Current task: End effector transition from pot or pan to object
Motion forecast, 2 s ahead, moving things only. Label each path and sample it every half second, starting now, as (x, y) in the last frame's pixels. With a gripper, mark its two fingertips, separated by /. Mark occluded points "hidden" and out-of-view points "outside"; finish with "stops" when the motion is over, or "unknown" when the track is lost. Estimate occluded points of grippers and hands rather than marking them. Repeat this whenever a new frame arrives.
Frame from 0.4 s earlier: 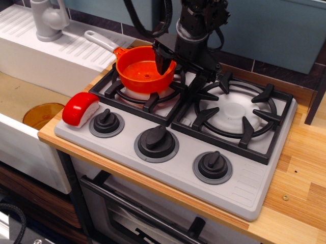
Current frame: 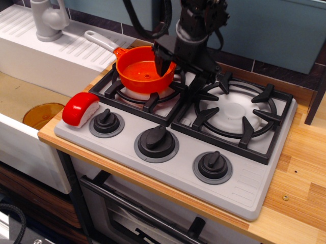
black robot gripper: (161, 76)/(191, 96) (154, 76)/(186, 95) (160, 57)/(195, 78) (137, 58)/(172, 79) (95, 71)/(127, 93)

